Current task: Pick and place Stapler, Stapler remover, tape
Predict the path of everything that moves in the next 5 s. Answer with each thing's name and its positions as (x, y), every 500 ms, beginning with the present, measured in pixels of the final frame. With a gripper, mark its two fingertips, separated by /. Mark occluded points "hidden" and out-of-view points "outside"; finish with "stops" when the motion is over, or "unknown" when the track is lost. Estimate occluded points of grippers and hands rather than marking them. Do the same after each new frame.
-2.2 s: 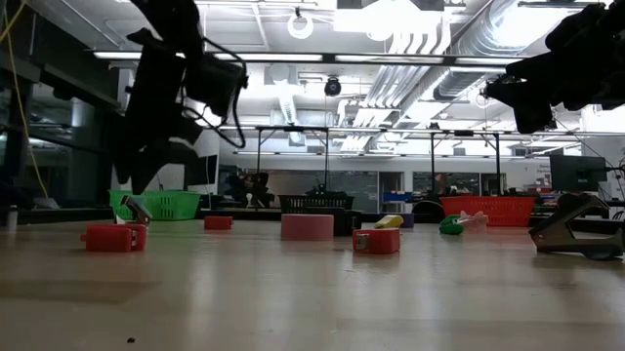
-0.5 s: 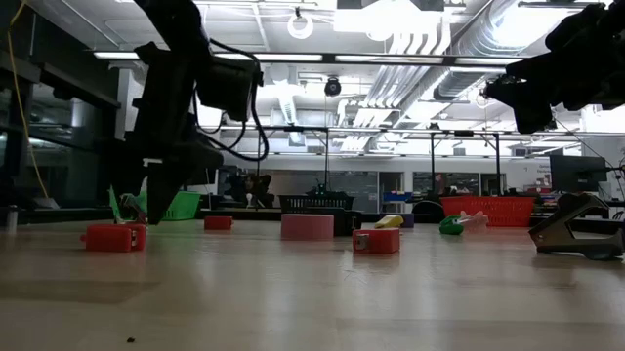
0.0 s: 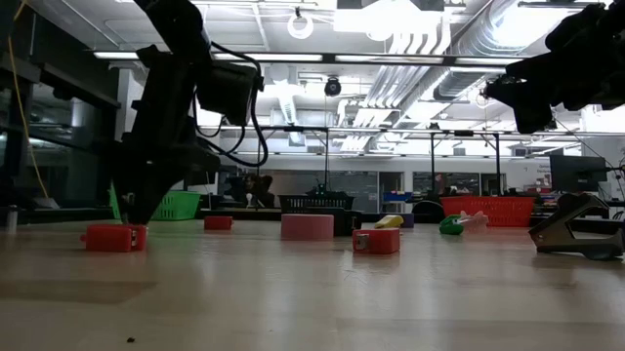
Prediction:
dark staple remover: (135, 212) (144, 213) (228, 154) (284, 150) (306, 173) (303, 177) hidden hidden hidden hidden hidden
robot's left gripper: (129, 221)/(140, 224) (137, 222)/(145, 224) (226, 166)/(233, 166) (287, 153)/(294, 151) (303, 174)/(310, 173) (298, 178)/(306, 178) (300, 176)/(316, 176) (284, 171)/(290, 168) (290, 163)/(300, 161) (277, 183)/(295, 180) (286, 194)/(307, 189)

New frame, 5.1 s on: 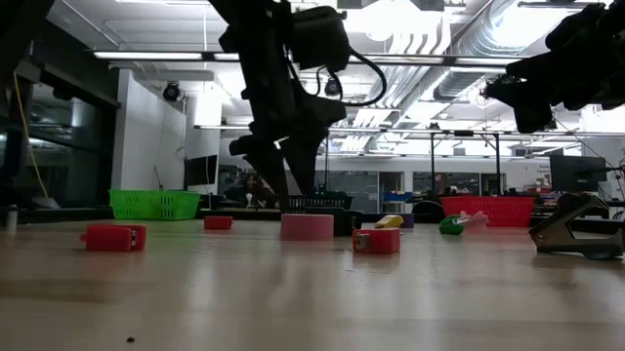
pink tape roll: (307, 227) (298, 226) (285, 225) (253, 206) (209, 175) (174, 161) (157, 169) (159, 173) (161, 175) (160, 176) hidden
robot's left gripper: (286, 197)/(307, 194) (280, 224)/(301, 225) (276, 232)/(281, 232) (242, 186)/(244, 188) (202, 140)/(204, 143) (157, 152)/(159, 155) (148, 159)/(151, 162) (148, 163)/(152, 167) (149, 167)/(153, 170) (148, 169)/(153, 173) (143, 166)/(157, 177)

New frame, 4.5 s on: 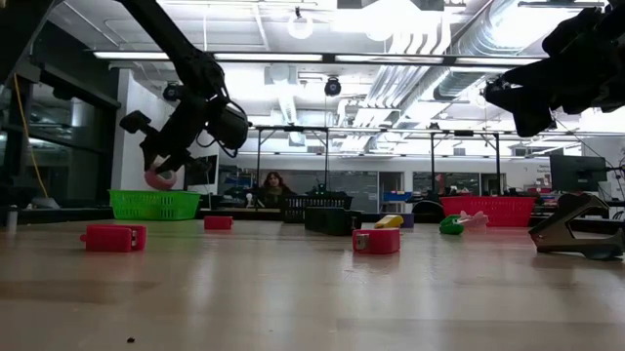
robot's left gripper: (148, 169)/(153, 173) (143, 166)/(157, 177) (150, 163)/(166, 176) (170, 132)/(186, 144) (193, 111)/(209, 120) (190, 83)/(204, 88) (194, 78)/(207, 84) (211, 86)/(221, 92) (251, 99)/(256, 101) (253, 111)/(255, 114) (252, 110)/(254, 115)
robot's right gripper: (505, 76)/(488, 94) (505, 76)/(488, 94) (505, 76)/(488, 94) (505, 76)/(488, 94) (505, 76)/(488, 94) (505, 76)/(488, 94) (505, 76)/(488, 94) (494, 69)/(483, 95) (478, 57)/(470, 84) (544, 62)/(535, 92) outside

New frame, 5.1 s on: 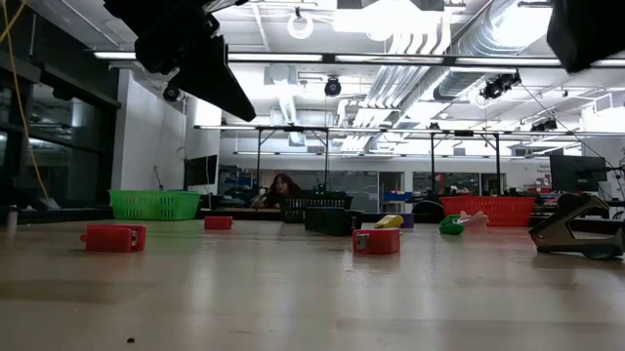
robot's left gripper: (252, 110)/(254, 115) (252, 110)/(254, 115) (249, 115)/(250, 119) (246, 117)/(247, 121) (246, 117)/(248, 120) (249, 115)/(250, 117) (298, 64)/(297, 58) (327, 1)/outside outside outside outside
robot's right gripper: outside outside outside outside outside (604, 232)/(595, 230) outside/(361, 3) outside outside outside outside

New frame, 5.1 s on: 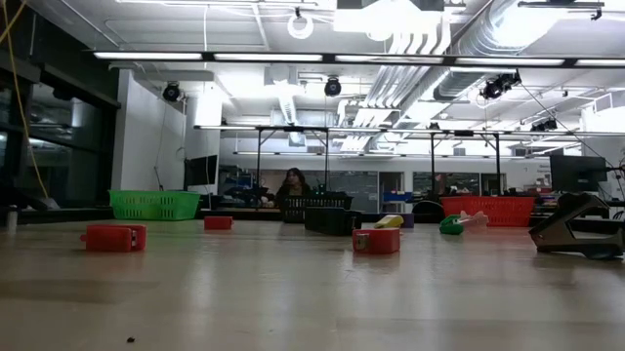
blue tape roll: hidden hidden (299, 34) (260, 122) (215, 156) (187, 156) (172, 167) (165, 178) (162, 192) hidden hidden
robot's left gripper: outside outside (308, 40)/(309, 40) (261, 127)/(263, 129) (204, 157)/(207, 158) (176, 149)/(179, 151) (164, 161)/(167, 163) (157, 173)/(159, 175) (154, 180)/(160, 187) (151, 172)/(162, 183) (164, 161)/(178, 168)
robot's right gripper: outside outside outside (383, 68)/(393, 64) (390, 135)/(400, 125) (383, 153)/(393, 144) (372, 148)/(382, 140) (371, 150)/(379, 143) stops

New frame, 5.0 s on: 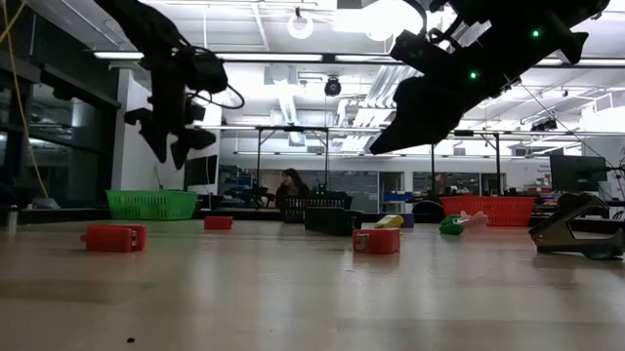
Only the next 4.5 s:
robot's left gripper: (164, 161)/(178, 168) (196, 147)/(208, 149) (220, 147)/(220, 148) (213, 184)/(206, 187) (226, 206)/(218, 211) (227, 209)/(213, 213) (220, 224)/(207, 230) (215, 230)/(207, 232) (214, 231)/(211, 232) (220, 230)/(212, 232)

